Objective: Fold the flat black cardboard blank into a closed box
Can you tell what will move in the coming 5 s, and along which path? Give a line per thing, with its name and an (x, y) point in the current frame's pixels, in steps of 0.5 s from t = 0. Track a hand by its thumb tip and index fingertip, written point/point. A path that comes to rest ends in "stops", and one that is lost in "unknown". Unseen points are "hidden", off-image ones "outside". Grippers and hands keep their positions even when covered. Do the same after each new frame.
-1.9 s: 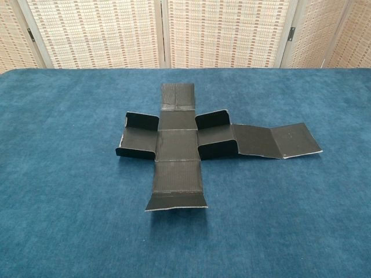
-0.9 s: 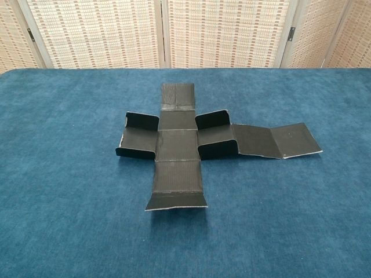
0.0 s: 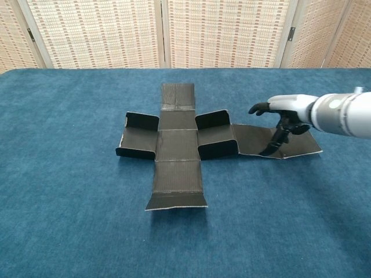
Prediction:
black cardboard box: (200, 145) (200, 145) (200, 145) (187, 153) (167, 163) (164, 163) (174, 163) (182, 162) (183, 164) (182, 168) (185, 176)
left robot hand: outside outside outside outside (41, 146)/(57, 91) (67, 160)/(88, 105) (93, 164)/(113, 107) (110, 159)/(124, 105) (121, 155)/(134, 103) (132, 157)/(146, 102) (137, 172)/(155, 117)
right robot hand: (260, 154)/(249, 112) (250, 160)/(238, 120) (246, 160)/(235, 122) (231, 159)/(221, 122) (209, 159)/(200, 122) (209, 160)/(199, 123) (212, 159)/(203, 122) (218, 157)/(208, 121) (219, 156)/(209, 120) (214, 151)/(198, 114) (210, 149)/(178, 116)

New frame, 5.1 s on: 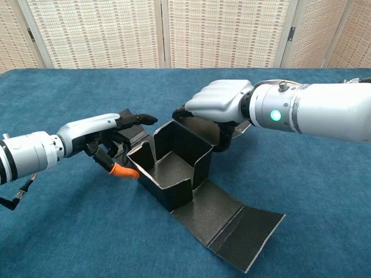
black cardboard box: (186, 177) (182, 182) (175, 182) (174, 181) (160, 159) (130, 108) (106, 71) (105, 75) (110, 84) (120, 101) (128, 127)
left robot hand: (138, 175)/(157, 120) (140, 192)/(157, 137) (140, 199)/(155, 148) (139, 198)/(153, 150) (128, 177)/(140, 138) (105, 120)/(117, 102) (85, 76)/(103, 74) (81, 80)/(101, 77) (85, 96)/(103, 85) (96, 124)/(112, 98) (108, 157)/(124, 117)
right robot hand: (209, 149)/(173, 117) (202, 150)/(155, 127) (193, 148)/(138, 131) (190, 146)/(127, 128) (204, 120)/(153, 85) (247, 79)/(215, 22) (250, 57)/(237, 0) (190, 52)/(180, 0) (160, 60)/(149, 0) (159, 96)/(126, 25) (164, 138)/(110, 81)

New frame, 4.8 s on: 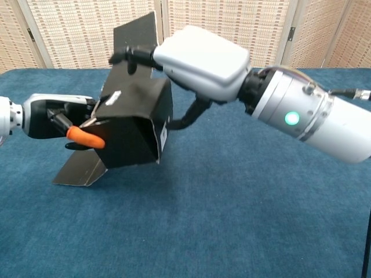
black cardboard box: (126, 115) (131, 145) (131, 158) (131, 158) (131, 159) (132, 160) (133, 160) (134, 161) stops
left robot hand: (104, 145)/(119, 106) (115, 175)/(131, 133) (119, 188)/(135, 144) (119, 188)/(134, 143) (118, 191)/(135, 143) (119, 193)/(136, 144) (119, 193)/(137, 144) (119, 194)/(137, 145) (121, 195)/(138, 147) (123, 194)/(139, 148) (125, 194)/(140, 148)
right robot hand: (163, 125)/(110, 62) (164, 157)/(111, 109) (166, 174)/(118, 137) (168, 179)/(126, 147) (168, 181)/(127, 150) (168, 184)/(126, 155) (174, 188)/(131, 159) (175, 189)/(131, 158) (168, 186)/(125, 157) (172, 181)/(128, 152) (179, 185)/(134, 155)

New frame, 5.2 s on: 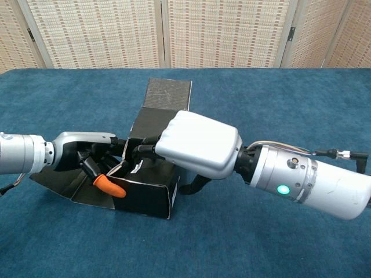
black cardboard box: (136, 163) (137, 162) (136, 162) (134, 161) (137, 156) (140, 156) (141, 155) (141, 155) (137, 147) (134, 145) (131, 142)
left robot hand: (125, 195)/(140, 148) (125, 194)/(140, 148) (123, 195)/(139, 149) (122, 193)/(137, 148) (122, 189)/(136, 144) (116, 183)/(135, 131) (106, 166)/(131, 110) (97, 146)/(119, 89) (92, 142)/(114, 87) (92, 145)/(115, 90) (85, 149)/(110, 93)
right robot hand: (180, 190)/(136, 160) (171, 193)/(144, 173) (170, 197)/(147, 180) (170, 193)/(148, 175) (182, 181)/(147, 160) (201, 165)/(156, 111) (208, 173)/(180, 104) (191, 199)/(196, 144) (168, 188)/(178, 136) (159, 189)/(173, 137) (149, 179)/(165, 134)

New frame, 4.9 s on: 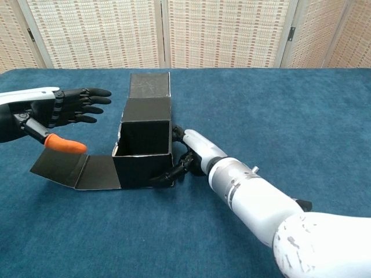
black cardboard box: (131, 144) (129, 136) (141, 84) (142, 49) (148, 76) (143, 94) (138, 121) (140, 138) (139, 145) (136, 150) (139, 146)
left robot hand: (86, 149)/(111, 93) (81, 150)/(106, 94) (71, 129)/(87, 106) (78, 202)/(111, 170) (88, 115)/(106, 85) (90, 90)/(111, 59) (104, 125)/(127, 94) (106, 160)/(128, 136) (110, 178)/(131, 155) (110, 187)/(125, 166) (108, 177)/(129, 150)
right robot hand: (150, 181)/(166, 134) (145, 171)/(162, 130) (147, 114)/(172, 87) (145, 74)/(176, 58) (155, 108)/(181, 86) (147, 133)/(172, 101) (143, 160)/(161, 121) (151, 180)/(162, 134) (152, 191)/(160, 140) (152, 194)/(158, 142) (153, 187)/(160, 139)

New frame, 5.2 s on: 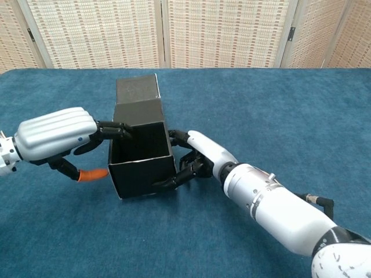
black cardboard box: (140, 144) (132, 140) (132, 141) (132, 141) (132, 141) (134, 139) (137, 137) (135, 124) (132, 108) (122, 155) (117, 155)
left robot hand: (107, 172)/(131, 142) (95, 140)/(123, 91) (84, 133)/(109, 80) (75, 153)/(96, 103) (82, 172)/(102, 125) (98, 176)/(116, 131) (111, 172)/(122, 131) (111, 168)/(121, 124) (109, 166)/(120, 117) (106, 169)/(117, 125) (99, 178)/(111, 124)
right robot hand: (153, 185)/(161, 137) (141, 180)/(152, 137) (147, 195)/(159, 141) (178, 154)/(183, 98) (197, 104)/(199, 52) (204, 104)/(208, 61) (215, 127)/(219, 96) (188, 118)/(193, 96) (145, 85)/(146, 67) (104, 117)/(111, 103) (115, 148)/(120, 123)

